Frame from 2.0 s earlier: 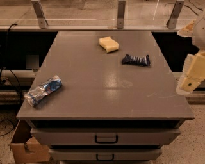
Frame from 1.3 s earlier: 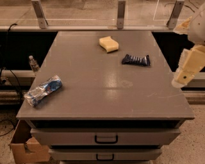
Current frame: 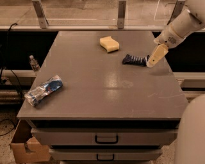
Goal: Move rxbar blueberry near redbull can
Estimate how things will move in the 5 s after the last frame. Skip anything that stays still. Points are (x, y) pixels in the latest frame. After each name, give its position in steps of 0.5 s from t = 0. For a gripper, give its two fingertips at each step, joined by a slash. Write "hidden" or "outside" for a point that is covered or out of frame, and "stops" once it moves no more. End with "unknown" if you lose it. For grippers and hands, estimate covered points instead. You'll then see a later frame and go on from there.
dark blue rxbar snack bar: (136, 61) (136, 61) (135, 59) (133, 57) (131, 54) (125, 53) (119, 55) (113, 57) (107, 60) (97, 65) (92, 71)
robot gripper: (149, 66)/(155, 41) (142, 67)/(146, 45) (137, 65)/(139, 50) (134, 61)/(134, 53) (132, 57)/(131, 51) (126, 54)/(124, 49) (119, 55)/(117, 51) (113, 57)/(111, 53) (108, 60)/(106, 55) (99, 65)/(96, 60) (94, 70)/(92, 66)

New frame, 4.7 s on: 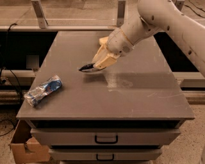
dark blue rxbar snack bar: (94, 67) (91, 73) (88, 75) (85, 77) (82, 78) (81, 79) (82, 80) stops
robot gripper: (95, 67)/(93, 62) (93, 72)/(91, 67) (90, 74)/(88, 70) (87, 75)/(85, 71) (84, 76)/(82, 72) (83, 77)/(81, 73) (83, 81)/(79, 71) (88, 88)/(77, 65) (96, 91)/(79, 56) (106, 89)/(86, 50) (126, 84)/(106, 44)

